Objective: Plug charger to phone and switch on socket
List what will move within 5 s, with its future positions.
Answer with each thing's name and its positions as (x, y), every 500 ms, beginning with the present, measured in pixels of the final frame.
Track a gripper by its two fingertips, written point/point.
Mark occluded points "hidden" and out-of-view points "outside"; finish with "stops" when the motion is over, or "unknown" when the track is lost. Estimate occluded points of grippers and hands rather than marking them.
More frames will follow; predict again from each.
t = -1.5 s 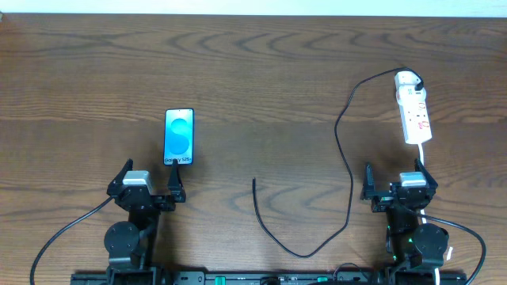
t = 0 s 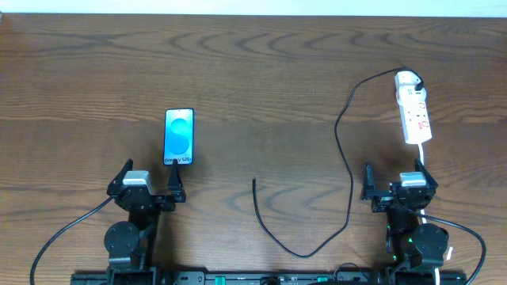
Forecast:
robot's left gripper: (134, 160)/(176, 161) (134, 160)/(176, 161) (134, 160)/(176, 161) (137, 162)/(178, 163) (137, 150)/(177, 150) (135, 132)/(176, 131) (131, 117)/(173, 116) (135, 115)/(176, 114) (137, 121)/(177, 120) stops

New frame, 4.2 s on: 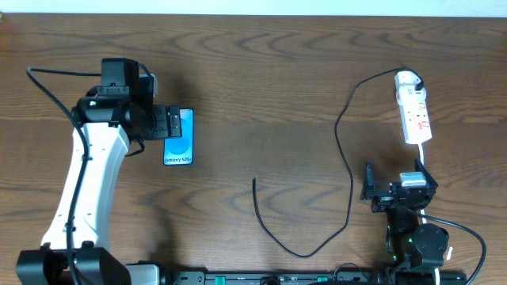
robot's left gripper: (139, 125)/(178, 123) (145, 125)/(173, 123) (140, 126)/(178, 124) (145, 127)/(182, 124) (157, 121)/(193, 122) (156, 119)/(192, 120) (160, 127)/(195, 127) (160, 129)/(195, 129) (159, 126)/(194, 125) (160, 131)/(194, 130) (162, 133)/(196, 132)

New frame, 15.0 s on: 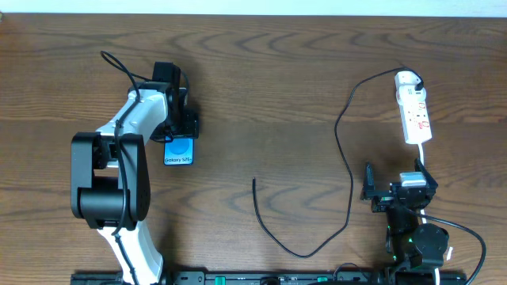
blue-screen smartphone: (179, 136) (180, 139) (181, 132) (212, 126) (235, 118) (242, 107) (243, 105) (245, 104) (245, 103) stops
robot's left gripper: (169, 134)/(194, 134) (169, 137)/(194, 137) (171, 129)/(196, 128) (210, 125)/(229, 119) (230, 118)/(242, 103) (237, 112)/(244, 89) (239, 111)/(243, 84) (241, 111)/(244, 83) (242, 112)/(244, 82) stops

